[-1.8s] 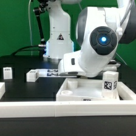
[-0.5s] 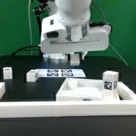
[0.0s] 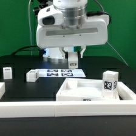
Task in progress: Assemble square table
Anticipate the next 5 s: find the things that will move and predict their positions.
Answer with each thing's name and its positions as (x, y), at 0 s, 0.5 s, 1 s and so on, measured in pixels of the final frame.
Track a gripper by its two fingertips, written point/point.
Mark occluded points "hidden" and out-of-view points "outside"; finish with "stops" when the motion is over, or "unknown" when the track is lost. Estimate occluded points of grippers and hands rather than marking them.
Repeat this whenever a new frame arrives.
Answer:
white table leg: (73, 60) (72, 62) (70, 63) (69, 61) (66, 62) (63, 63) (63, 67) (64, 70) (64, 72) (65, 72) (67, 73)
gripper: (68, 59)/(77, 58) (66, 56)/(76, 55) (65, 55)/(75, 55) (63, 52)/(74, 52) (59, 52)/(70, 53) (58, 52)/(69, 53) (61, 57)/(72, 58) (61, 60)/(72, 61) (54, 60)/(66, 61) (59, 61)/(71, 61) (61, 62)/(72, 62)

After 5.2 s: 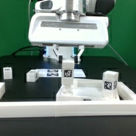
white table leg: (68, 74) (68, 77) (67, 80) (67, 81) (67, 81) stops
gripper: (62, 63)/(73, 63) (62, 67)/(73, 67) (61, 69)/(73, 70) (62, 70)/(73, 71) (60, 70)/(74, 71) (55, 69)/(80, 71) (52, 64)/(77, 66) (53, 69)/(78, 70) (54, 71)/(79, 70) (54, 73)/(79, 72) (55, 73)/(76, 72)

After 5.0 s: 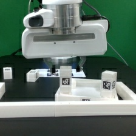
white table leg: (66, 81) (65, 81) (65, 81) (69, 82) (71, 82) stops
white square tabletop: (87, 92) (87, 92) (87, 92) (85, 91) (81, 90) stops
white table leg: (109, 85) (108, 85) (108, 84) (109, 82) (108, 80) stops
gripper: (55, 73)/(76, 72) (60, 73)/(71, 72) (59, 72)/(70, 72) (63, 72)/(72, 74) (67, 72)/(73, 75) (62, 71)/(78, 76) (58, 73)/(82, 75) (58, 74)/(83, 74) (57, 75)/(81, 73) (59, 75)/(79, 73) (63, 74)/(75, 74)

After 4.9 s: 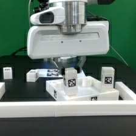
white table leg: (71, 82) (72, 83) (74, 83) (76, 83) (77, 83) (78, 84) (78, 84) (78, 84) (78, 84) (76, 84) (75, 84)
white square tabletop: (81, 90) (80, 89) (80, 89) (79, 89) (78, 89) (77, 89) (77, 89) (77, 89) (77, 89) (77, 89) (78, 89)
white table leg: (108, 80) (107, 79) (107, 78) (106, 78) (105, 77) (104, 77) (104, 77) (104, 77) (104, 77) (105, 77) (105, 78)
gripper: (64, 74)/(75, 73) (64, 74)/(76, 74) (70, 74)/(78, 76) (74, 74)/(80, 76) (71, 73)/(84, 78) (65, 74)/(88, 77) (65, 76)/(90, 76) (65, 77)/(90, 75) (66, 77)/(86, 75) (71, 76)/(82, 76) (69, 76)/(80, 77)

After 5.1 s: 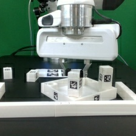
white table leg: (75, 84) (76, 84) (78, 84) (80, 84) (79, 84) stops
white square tabletop: (78, 89) (82, 90) (88, 91) stops
white table leg: (106, 78) (109, 79) (115, 81) stops
gripper: (69, 76)/(80, 77) (70, 76)/(79, 78) (73, 76)/(80, 78) (81, 75)/(81, 78) (82, 75)/(80, 78) (81, 75)/(84, 80) (76, 75)/(89, 79) (70, 76)/(91, 79) (67, 77)/(91, 78) (73, 77)/(84, 78) (74, 77)/(83, 78)

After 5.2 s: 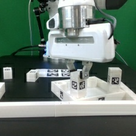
white square tabletop: (87, 90) (87, 90) (88, 90) (88, 91) (88, 91) (88, 91) (88, 91) (88, 91) (89, 91) (90, 91) (92, 92)
white table leg: (115, 80) (115, 80) (115, 81) (115, 81) (115, 81) (115, 81) (115, 81) (115, 81) (115, 81) (117, 82) (119, 83)
gripper: (75, 77)/(82, 78) (76, 76)/(80, 78) (80, 76)/(79, 78) (80, 76)/(78, 79) (79, 75)/(86, 79) (74, 75)/(91, 79) (69, 76)/(92, 78) (65, 76)/(90, 78) (72, 77)/(83, 77) (72, 76)/(82, 77) (76, 76)/(80, 78)

